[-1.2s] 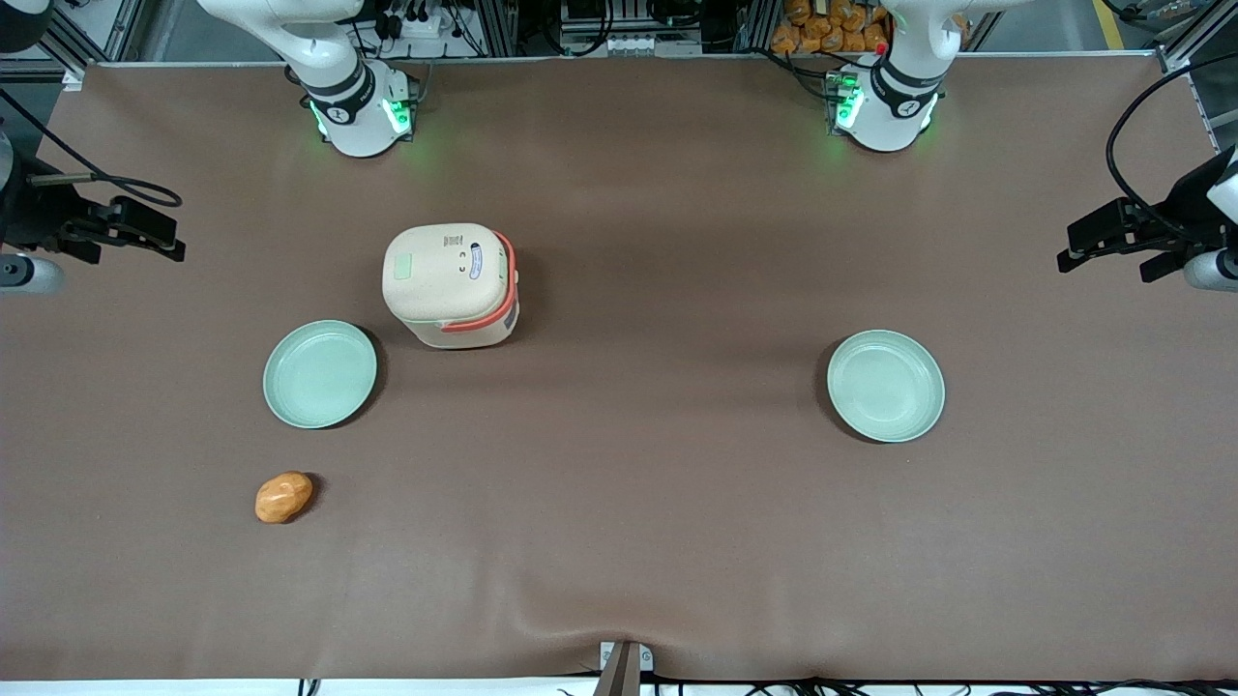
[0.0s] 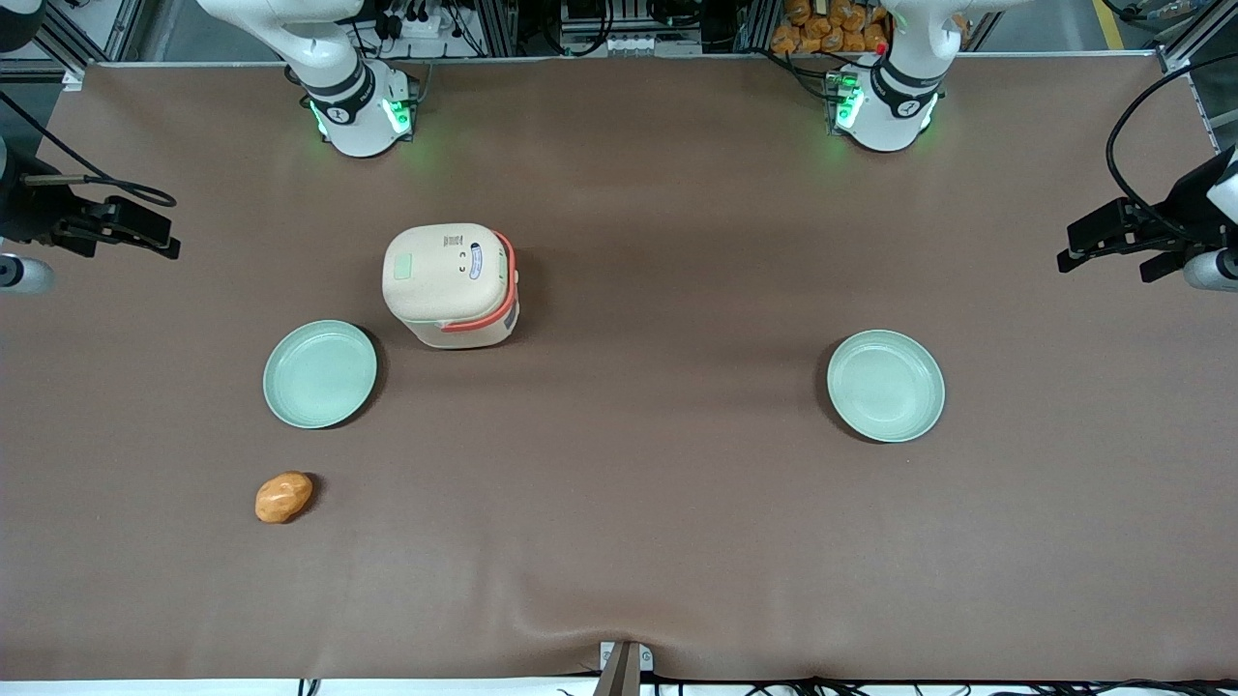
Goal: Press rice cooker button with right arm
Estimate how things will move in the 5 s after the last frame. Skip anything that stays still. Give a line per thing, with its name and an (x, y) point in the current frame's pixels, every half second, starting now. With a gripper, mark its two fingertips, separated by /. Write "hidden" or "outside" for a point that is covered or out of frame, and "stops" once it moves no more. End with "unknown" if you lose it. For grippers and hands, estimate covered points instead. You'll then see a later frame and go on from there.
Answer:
gripper: (98, 250)/(175, 251) (120, 248)/(198, 246) (255, 234)/(307, 224) (363, 262)/(370, 260) (391, 263)/(392, 263) (400, 256)/(400, 256) (402, 260)/(403, 260) (404, 262)/(404, 262) (381, 244)/(384, 244) (307, 240)/(354, 231) (210, 255)/(285, 247)

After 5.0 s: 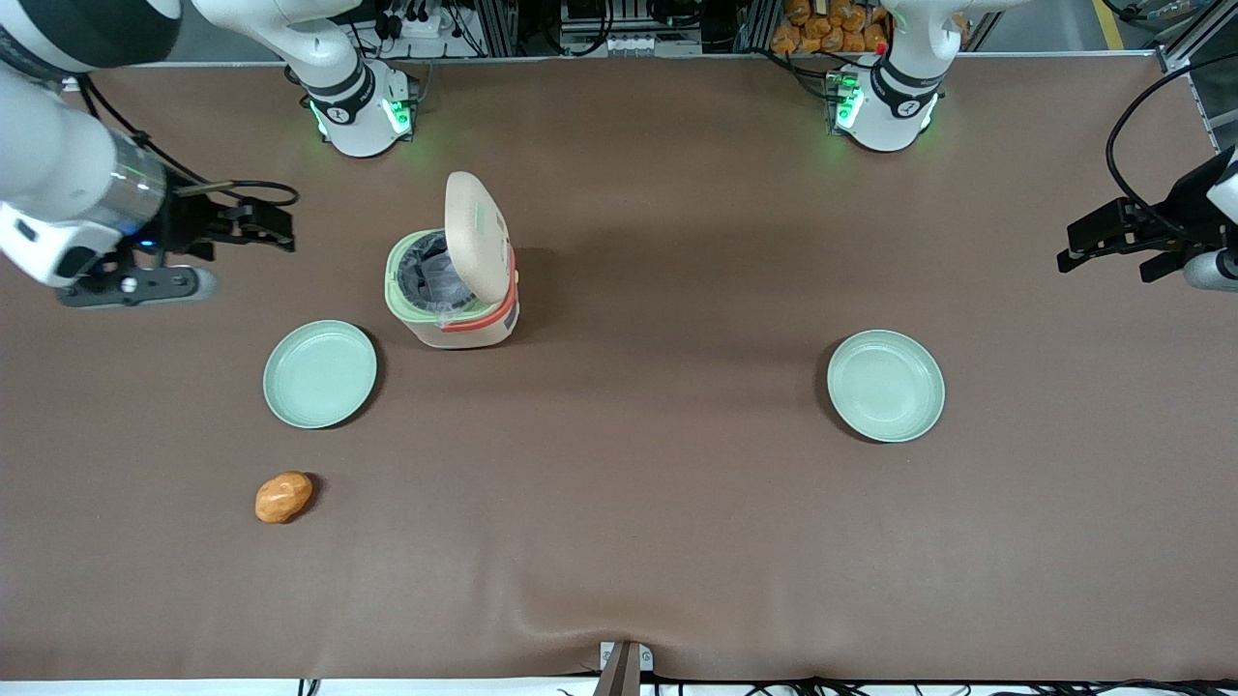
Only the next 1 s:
gripper: (214, 253)/(289, 245) (112, 276)/(194, 277) (77, 270)/(160, 273)

